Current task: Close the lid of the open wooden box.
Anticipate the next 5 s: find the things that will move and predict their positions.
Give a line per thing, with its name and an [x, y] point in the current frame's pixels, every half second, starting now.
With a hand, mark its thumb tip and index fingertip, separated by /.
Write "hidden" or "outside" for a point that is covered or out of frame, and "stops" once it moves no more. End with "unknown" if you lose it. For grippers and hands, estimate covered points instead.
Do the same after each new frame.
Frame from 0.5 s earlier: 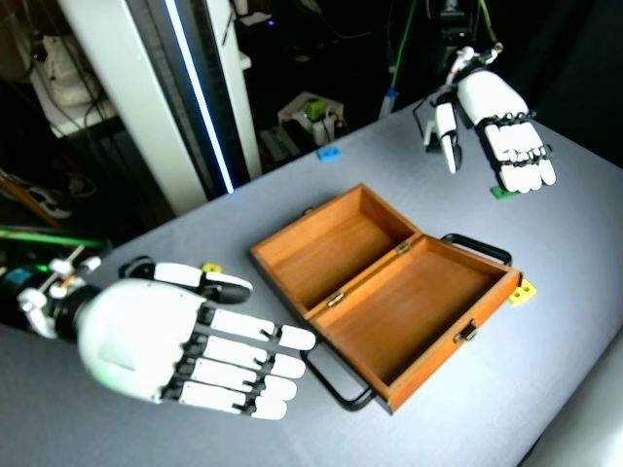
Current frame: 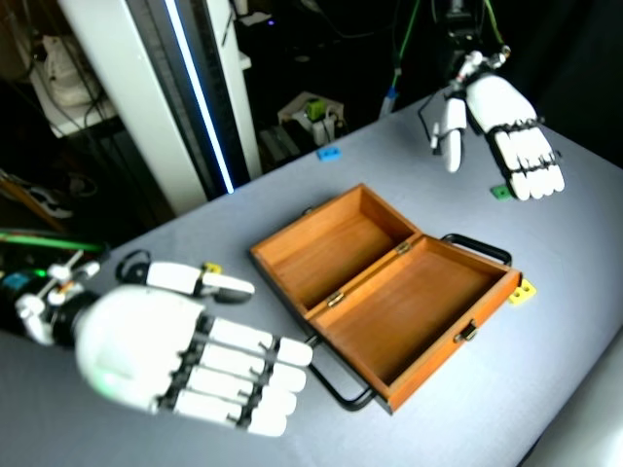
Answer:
wooden box with hinged lid: [384, 290] [384, 290] [384, 290] [384, 290] [383, 290] [380, 284] [370, 265] [364, 249] [362, 235] [358, 215] [356, 203]
left robot hand: [253, 291]/[311, 355] [266, 310]/[322, 373] [279, 330]/[334, 391] [290, 347]/[345, 404] [295, 350]/[351, 399] [297, 345]/[349, 396] [293, 332]/[356, 382] [283, 311]/[354, 362] [274, 286]/[349, 330] [273, 245]/[344, 270] [268, 211]/[334, 226]
right robot hand: [453, 170]/[523, 198] [448, 192]/[516, 224] [444, 214]/[510, 250] [439, 232]/[503, 271] [435, 234]/[499, 271] [434, 227]/[498, 264] [427, 211]/[496, 254] [427, 202]/[493, 245] [427, 196]/[490, 237] [424, 182]/[481, 229] [425, 169]/[480, 216]

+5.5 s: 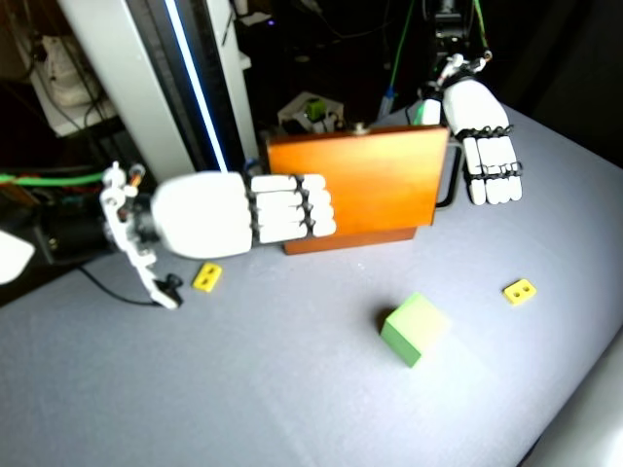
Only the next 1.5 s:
left robot hand: [263, 177]/[324, 182] [263, 180]/[332, 182] [258, 206]/[336, 235] [258, 210]/[336, 238]
right robot hand: [426, 156]/[478, 202] [426, 154]/[474, 202] [421, 154]/[463, 201] [423, 150]/[474, 175]

